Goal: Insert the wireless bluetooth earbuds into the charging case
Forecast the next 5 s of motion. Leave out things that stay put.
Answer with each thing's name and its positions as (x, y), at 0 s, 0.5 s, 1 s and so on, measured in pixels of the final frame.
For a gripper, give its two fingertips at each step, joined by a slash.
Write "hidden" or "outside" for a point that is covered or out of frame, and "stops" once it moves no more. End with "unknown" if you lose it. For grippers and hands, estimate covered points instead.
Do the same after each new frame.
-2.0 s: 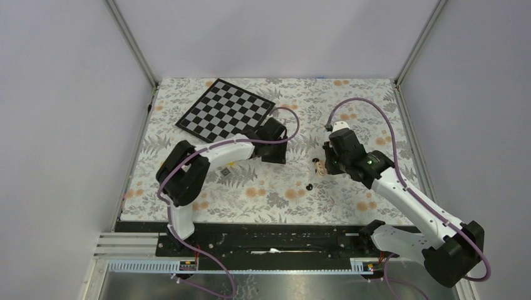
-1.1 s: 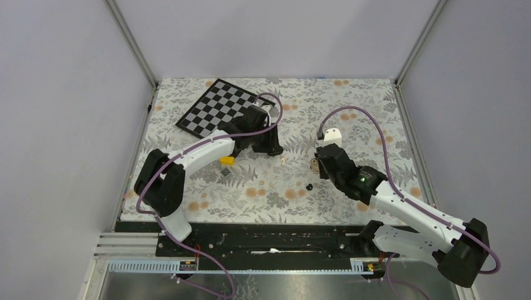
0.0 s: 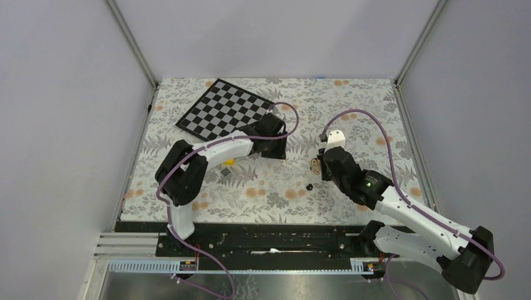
beige charging case: (315, 166) (315, 166) (315, 166) (315, 166) (315, 166) (315, 166) (315, 166) (314, 170) (310, 171) (301, 167) (290, 162)
robot's left gripper: (277, 157)/(285, 158) (282, 157)/(289, 157) (281, 158)/(287, 159) (279, 160)/(285, 161) (281, 159)/(285, 160) (282, 159)/(285, 160) (282, 159)/(285, 160) (284, 154)/(287, 154) (284, 141)/(287, 142) (283, 138)/(286, 138) (290, 142)/(293, 143)
robot's right gripper: (321, 163)/(324, 163) (321, 164)/(324, 163) (321, 164)/(324, 163) (321, 164)/(324, 163) (321, 164)/(324, 163) (321, 164)/(324, 163) (321, 164)/(324, 163) (321, 164)/(323, 163) (312, 171)/(315, 170) (304, 161)/(306, 161) (293, 157)/(295, 157)

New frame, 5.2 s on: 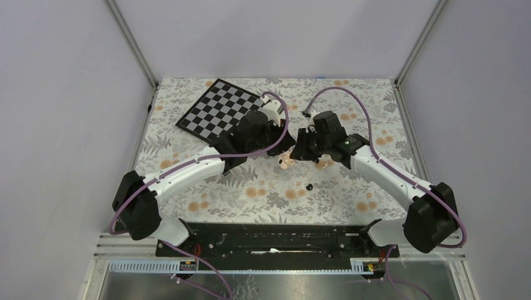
beige charging case: (286, 161) (286, 159) (287, 158) (288, 157) (289, 156) (290, 155) (290, 155) (293, 155) (302, 158) (324, 164) (346, 169)
first beige earbud: hidden hidden hidden hidden hidden hidden hidden hidden (302, 159) (324, 164) (346, 170)
robot's left gripper: (292, 140)/(295, 142) (291, 143)/(294, 145) (290, 149)/(293, 151) (290, 153)/(293, 155) (291, 152)/(294, 154) (289, 153)/(292, 155) (289, 153)/(292, 155) (287, 150)/(295, 156) (284, 146)/(296, 154) (286, 152)/(301, 157) (309, 160)/(322, 165)
robot's right gripper: (291, 156)/(293, 156) (290, 155)/(292, 155) (290, 155)/(292, 155) (291, 153)/(293, 153) (293, 152)/(295, 152) (293, 152)/(295, 153) (293, 151)/(295, 152) (294, 151)/(296, 152) (306, 156)/(309, 156) (330, 161)/(332, 161) (354, 166)/(357, 167)

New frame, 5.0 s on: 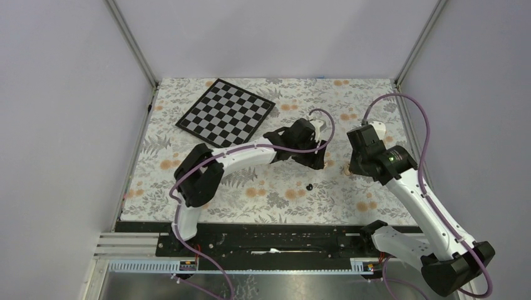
robot's left gripper: (309, 160)/(323, 166) (326, 161)/(334, 165) (324, 160)/(333, 165) (324, 162)/(329, 166) (327, 163)/(329, 164) (318, 161)/(320, 162) (301, 156)/(303, 157) (282, 157)/(284, 157) (274, 161)/(276, 162) (276, 165)/(281, 166) (275, 163)/(287, 167)

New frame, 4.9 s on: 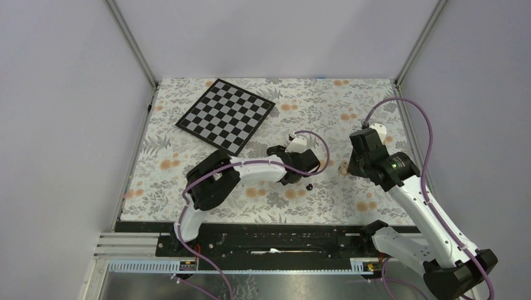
beige charging case: (344, 168) (344, 169) (343, 169) (343, 169) (343, 170) (342, 170) (341, 171) (338, 173) (333, 177) stops
first beige earbud: (344, 170) (344, 170) (343, 171) (343, 171) (343, 172) (342, 172) (341, 172) (338, 175) (333, 179) stops
robot's right gripper: (352, 166)/(355, 167) (351, 166)/(354, 167) (351, 167)/(353, 168) (350, 168)/(353, 168) (350, 168)/(353, 168) (351, 168)/(354, 168) (350, 168)/(353, 169) (343, 173)/(345, 173) (338, 174)/(341, 174) stops

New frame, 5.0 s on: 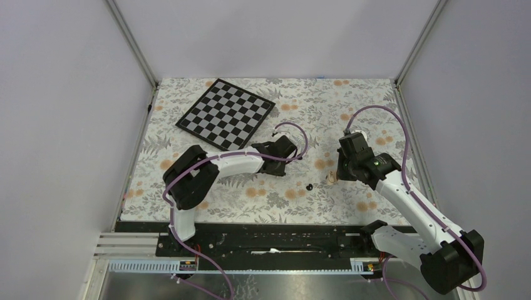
beige charging case: (331, 178) (331, 178) (331, 178) (331, 178) (331, 178) (329, 177) (320, 174) (311, 171) (300, 168) (296, 166) (295, 165)
first beige earbud: (331, 180) (331, 180) (331, 180) (331, 180) (331, 180) (329, 179) (320, 176) (312, 173) (301, 170) (297, 168) (296, 167)
robot's left gripper: (276, 171)/(280, 172) (277, 171)/(281, 171) (278, 170)/(282, 171) (279, 170)/(282, 170) (279, 169)/(283, 170) (279, 169)/(281, 169) (274, 160)/(277, 160) (288, 144)/(290, 144) (294, 151)/(296, 151) (298, 149)/(299, 149) (297, 154)/(298, 154)
robot's right gripper: (338, 174)/(341, 174) (338, 174)/(341, 174) (338, 173)/(341, 174) (338, 173)/(341, 174) (338, 174)/(341, 174) (338, 174)/(341, 174) (331, 172)/(334, 172) (317, 169)/(319, 169) (305, 163)/(307, 163) (301, 162)/(303, 161) (300, 161)/(302, 161)

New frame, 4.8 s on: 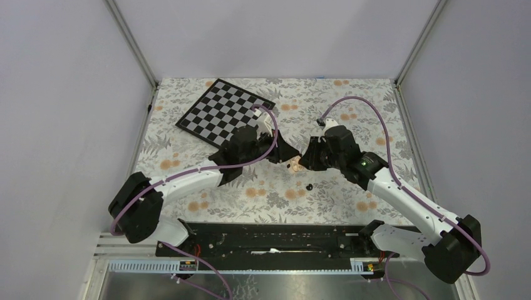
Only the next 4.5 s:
beige charging case: (295, 165) (295, 164) (294, 165) (294, 164) (294, 164) (295, 164) (295, 164) (296, 165) (299, 165) (309, 167)
first beige earbud: (295, 167) (296, 167) (295, 167) (295, 167) (295, 167) (295, 166) (296, 166) (297, 167) (300, 167) (309, 169)
second beige earbud: hidden hidden (297, 159) (296, 160) (295, 160) (295, 159) (295, 161) (296, 163) (298, 163) (308, 166)
robot's right gripper: (300, 161)/(302, 161) (301, 161)/(303, 161) (299, 161)/(301, 162) (299, 161)/(301, 162) (299, 161)/(301, 162) (299, 160)/(301, 160) (301, 160)/(302, 161) (301, 160)/(302, 161) (304, 161)/(306, 162) (319, 167)/(321, 167)

